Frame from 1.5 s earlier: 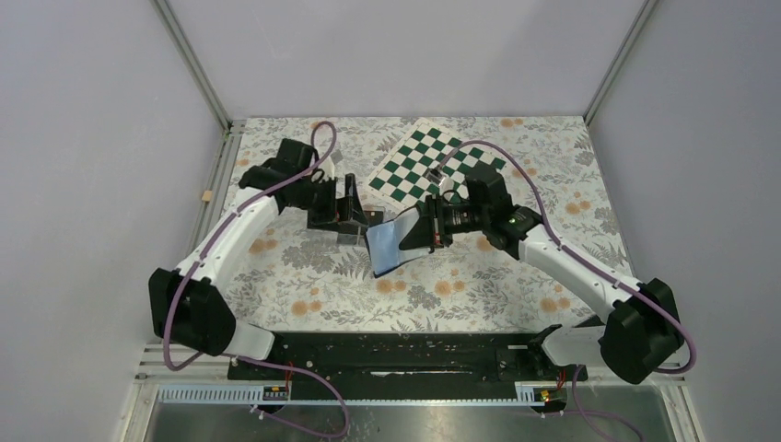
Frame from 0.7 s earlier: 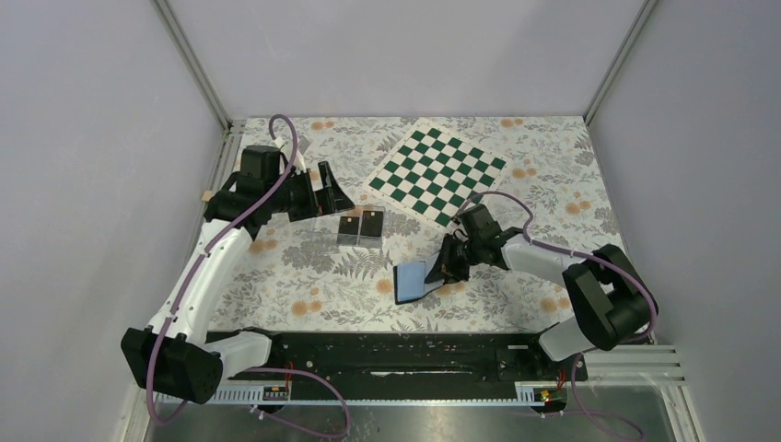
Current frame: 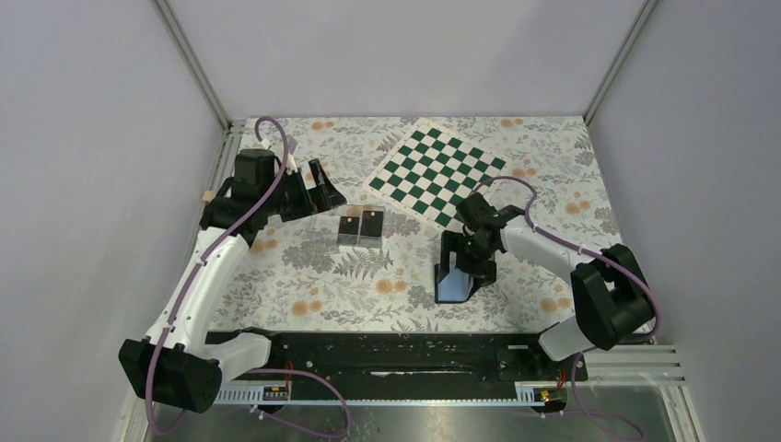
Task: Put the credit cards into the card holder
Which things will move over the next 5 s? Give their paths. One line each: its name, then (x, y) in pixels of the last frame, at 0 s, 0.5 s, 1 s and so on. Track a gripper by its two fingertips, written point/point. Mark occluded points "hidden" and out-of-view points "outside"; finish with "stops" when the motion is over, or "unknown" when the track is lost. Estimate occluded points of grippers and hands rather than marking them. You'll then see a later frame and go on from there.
black card holder with blue sleeves: (454, 283) (458, 283) (462, 283) (459, 280) (446, 272) (435, 265) (434, 263) (433, 262) (417, 256) (397, 253) (405, 256)
robot's left gripper: (314, 207)/(344, 198) (316, 216)/(345, 206) (334, 228)/(360, 218) (377, 253)/(402, 249) (411, 274)/(432, 268) (413, 265)/(431, 260) (421, 257)/(435, 254) (430, 260)/(433, 259) (414, 257)/(416, 257) (401, 252)/(407, 254) (415, 261)/(431, 265)
robot's right gripper: (439, 280)/(470, 287) (453, 282)/(487, 284) (437, 284)/(468, 286) (443, 275)/(475, 278) (458, 278)/(482, 289) (430, 268)/(450, 276) (439, 262)/(455, 271) (438, 261)/(448, 269) (436, 255)/(448, 262) (439, 249)/(451, 256) (446, 247)/(459, 256)

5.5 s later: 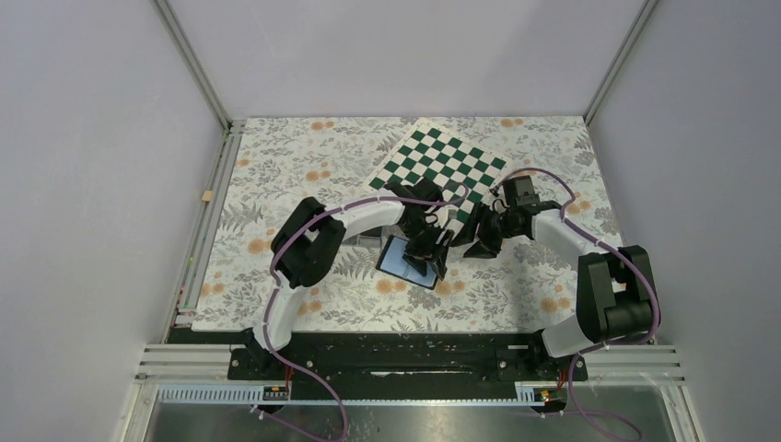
robot's left gripper: (427, 275)/(443, 278) (411, 238)/(427, 237) (352, 223)/(370, 217) (351, 223)/(362, 220) (359, 225)/(363, 224) (362, 224)/(363, 224) stops
robot's right gripper: (451, 245)/(463, 254) (441, 235)/(451, 241) (399, 222)/(411, 227) (386, 218)/(396, 223) (384, 221)/(390, 224) (386, 225)/(386, 225) stops

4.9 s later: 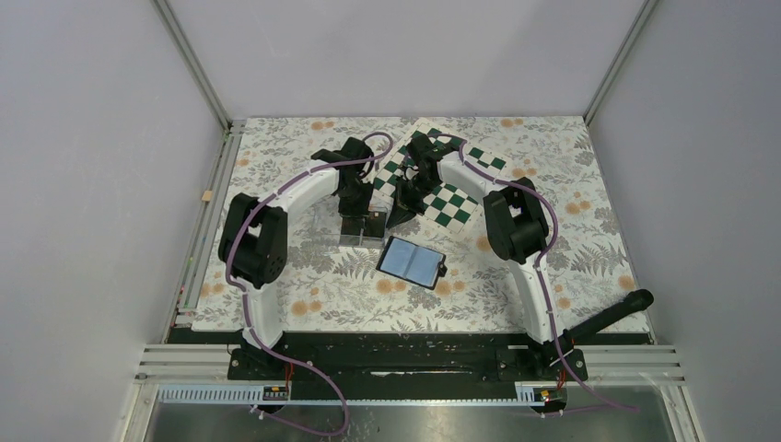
black credit card: (375, 225) (377, 223) (379, 221) (379, 218) (370, 193) (381, 202) (384, 210) (402, 230) (419, 247) (433, 259) (434, 257)
robot's left gripper: (365, 226)/(366, 226) (375, 221)/(379, 221) (378, 223)/(379, 223) (372, 217)/(373, 217) (364, 197)/(364, 197) (376, 211)/(376, 211) (375, 219)/(375, 219) (367, 240)/(373, 237) (371, 266)/(382, 266) (378, 257)/(391, 259) (393, 268)/(402, 268)
robot's right gripper: (387, 227)/(387, 227) (388, 228)/(388, 228) (387, 228)/(388, 228) (386, 198)/(399, 205) (399, 198)/(412, 208) (386, 210)/(394, 218) (386, 214)/(386, 214) (400, 229)/(400, 229) (432, 253)/(432, 253) stops

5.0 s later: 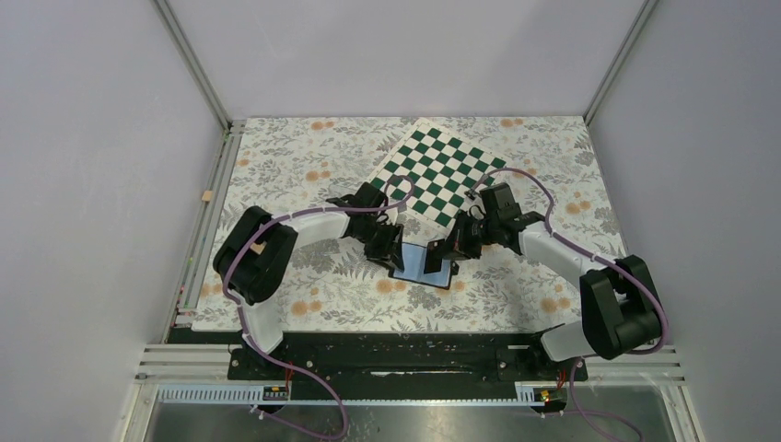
black credit card: (434, 256) (436, 256) (430, 249) (430, 249) (427, 250) (425, 255) (424, 261) (422, 263) (422, 266) (421, 266) (415, 265)
robot's right gripper: (436, 256)/(436, 256) (437, 256)/(437, 256) (431, 249)/(431, 249) (431, 247)/(431, 247) (429, 248)/(429, 248) (426, 256)/(426, 256) (425, 262)/(425, 262) (422, 265)/(422, 265) (417, 266)/(423, 269) (416, 269)/(432, 273) (405, 266)/(418, 269)

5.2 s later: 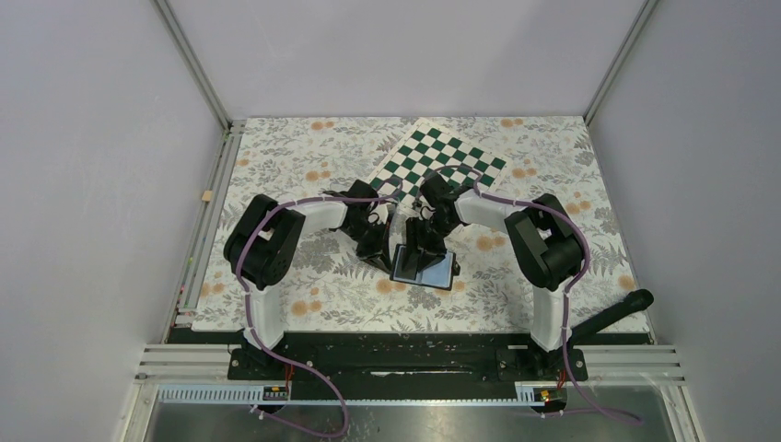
robot's left gripper: (391, 272)/(392, 271) (373, 252)/(387, 253) (344, 212)/(369, 211) (363, 209)/(375, 207) (369, 212)/(375, 210) (374, 213)/(376, 212) (375, 212)/(376, 211) (376, 209)/(377, 209) (378, 210)/(379, 210) (384, 206)/(387, 206) (388, 211)/(390, 211)
robot's right gripper: (404, 267)/(417, 270) (403, 264)/(423, 266) (392, 235)/(416, 238) (390, 210)/(411, 217) (390, 217)/(399, 222) (391, 220)/(392, 221) stops

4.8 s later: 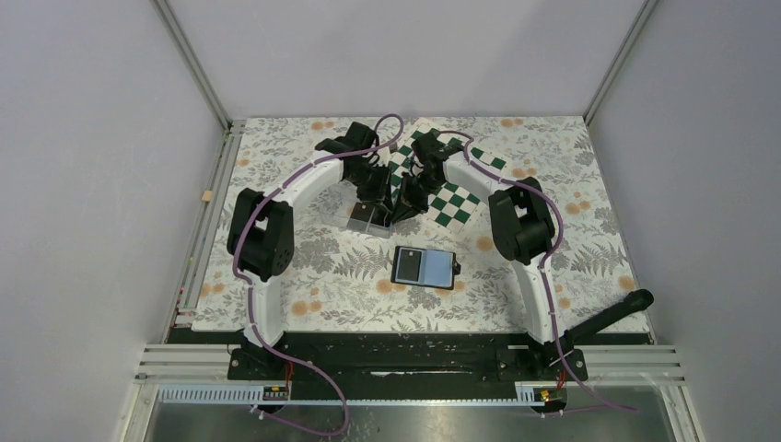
black credit card: (382, 214) (383, 210) (380, 197) (381, 206) (407, 241) (416, 253) stops
robot's left gripper: (389, 210)/(392, 210) (383, 211)/(383, 211) (376, 201)/(376, 201) (375, 200)/(376, 200) (403, 249)/(404, 249) (414, 257)/(415, 256) stops
robot's right gripper: (391, 222)/(391, 222) (391, 222)/(391, 222) (381, 210)/(396, 218) (399, 205)/(419, 215) (432, 251)/(451, 259) (440, 262)/(457, 268) (442, 266)/(456, 271) stops

